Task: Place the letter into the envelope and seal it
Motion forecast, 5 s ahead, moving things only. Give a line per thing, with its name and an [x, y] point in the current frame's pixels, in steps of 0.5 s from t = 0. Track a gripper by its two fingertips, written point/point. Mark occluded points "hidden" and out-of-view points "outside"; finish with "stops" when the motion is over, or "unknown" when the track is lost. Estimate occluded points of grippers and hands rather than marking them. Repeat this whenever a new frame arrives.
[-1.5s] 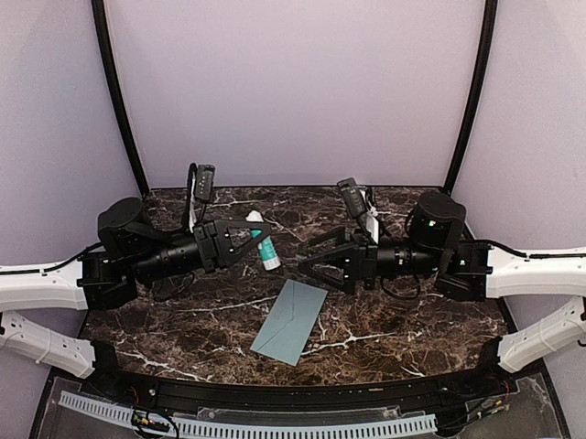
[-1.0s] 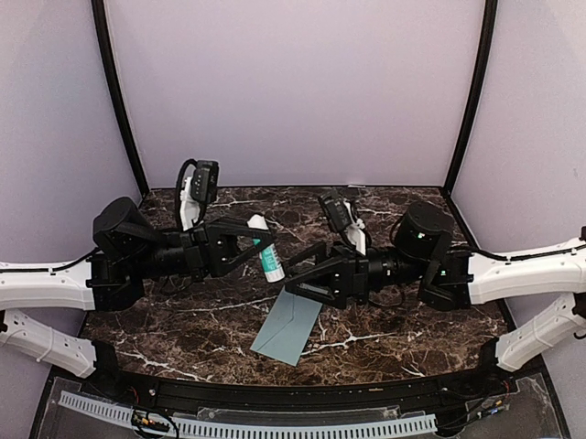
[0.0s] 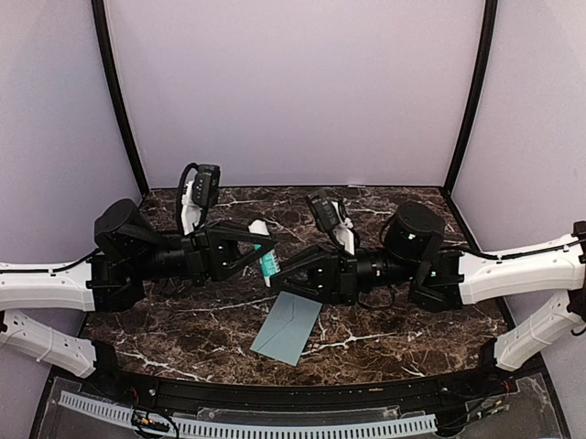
robot's right gripper: [271, 280]/[269, 275] [265, 262]/[271, 259] [263, 269]/[271, 266] [289, 257]/[300, 246] [274, 287]/[273, 274] [261, 287]/[260, 279] [264, 273]/[266, 269] [271, 262]/[278, 258] [274, 268]/[290, 260] [292, 263]/[302, 249] [278, 284]/[276, 270]

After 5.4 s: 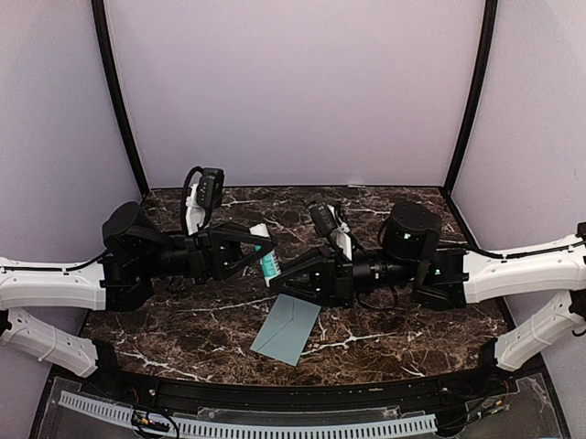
teal and white glue stick: [267, 255] [266, 248] [265, 242] [264, 243] [265, 246] [268, 242] [270, 241] [261, 220] [258, 218] [256, 231] [255, 233]
robot's left gripper: [275, 240]/[272, 244] [272, 230]/[273, 232] [271, 238]/[275, 238] [268, 231]/[270, 231] [269, 232]/[271, 232] [274, 239]/[275, 238] [278, 242]/[279, 242] [273, 230]/[275, 230] [264, 224]/[266, 227] [261, 237]/[264, 241] [260, 235]/[262, 239]
robot's right gripper: [271, 285]/[270, 280] [268, 266]/[271, 262] [267, 267]/[275, 264] [265, 262]/[280, 253] [265, 266]/[269, 262] [267, 261]/[271, 258] [269, 258]/[273, 255] [288, 255]/[305, 246] [393, 228]/[417, 234] [445, 255]/[467, 261] [447, 260]/[463, 264]

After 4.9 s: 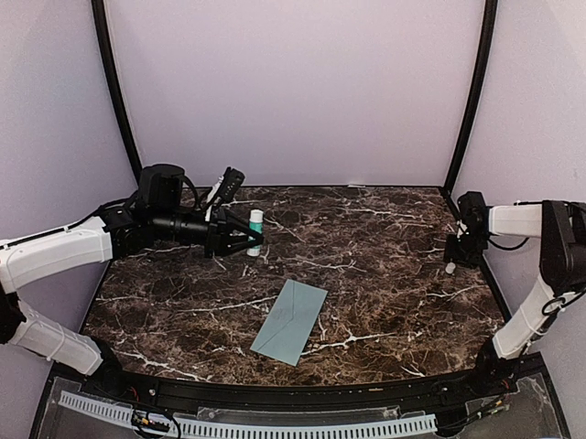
teal and white glue stick: [255, 233] [255, 233] [255, 233] [264, 250] [276, 281] [280, 290] [281, 292] [281, 294] [282, 299] [282, 303] [282, 306]
small white glue cap: [451, 268] [451, 268] [451, 268] [418, 239] [342, 254] [307, 275] [301, 273] [299, 278] [295, 282] [291, 286] [290, 290]
robot's left gripper: [259, 235]/[262, 239] [260, 236]/[262, 240] [260, 236]/[262, 240] [268, 248]/[269, 254] [281, 285]/[281, 292] [285, 293]/[285, 300] [286, 295]/[286, 302] [286, 297]/[286, 303] [286, 299]/[286, 306] [286, 304]/[285, 310] [287, 309]/[286, 315]
robot's right gripper: [447, 259]/[463, 263] [447, 265]/[459, 267] [449, 266]/[455, 268] [420, 241]/[426, 242] [343, 248]/[347, 248] [307, 272]/[310, 272] [301, 272]/[304, 271] [298, 276]/[301, 275] [295, 276]/[298, 276] [291, 282]/[294, 281] [289, 287]/[293, 286]

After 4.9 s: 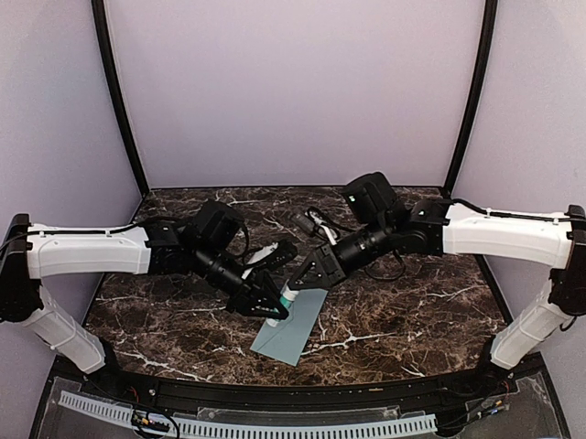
teal and white glue stick: [282, 306] [280, 306] [276, 311] [269, 319] [264, 319] [269, 307] [275, 292] [279, 284] [279, 284] [279, 285] [340, 271]
small white glue cap: [290, 290] [288, 291] [284, 296] [277, 303] [271, 304] [275, 290] [281, 274] [284, 264] [285, 265] [286, 267] hidden
robot's left gripper: [286, 308]/[286, 314] [285, 307]/[285, 312] [282, 310]/[282, 315] [275, 319]/[274, 323] [269, 318]/[268, 322] [278, 289]/[278, 295] [284, 286]/[283, 291] [285, 288]/[284, 293] [285, 288]/[284, 294] [285, 290]/[284, 295] [274, 258]/[278, 277]
robot's right gripper: [290, 287]/[293, 285] [286, 289]/[290, 287] [282, 295]/[285, 293] [274, 305]/[278, 303] [265, 304]/[269, 302] [275, 303]/[288, 296] [283, 274]/[301, 268] [278, 278]/[288, 275] [277, 279]/[284, 276] [274, 275]/[280, 272] [303, 259]/[311, 257]

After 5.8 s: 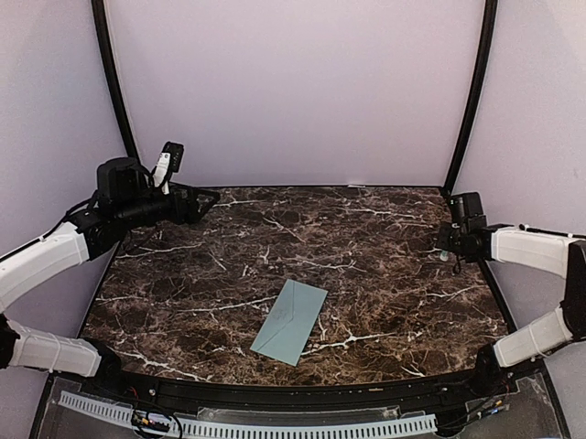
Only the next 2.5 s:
robot's left gripper: [200, 191]/[219, 196] [195, 190]/[215, 193] [192, 192]/[213, 194] [190, 194]/[212, 195] [137, 231]/[157, 219] [116, 243]/[140, 236]
robot's right gripper: [449, 236]/[456, 238] [450, 244]/[457, 246] [445, 246]/[459, 250] [438, 230]/[469, 238] [454, 206]/[484, 218] [463, 227]/[493, 237]

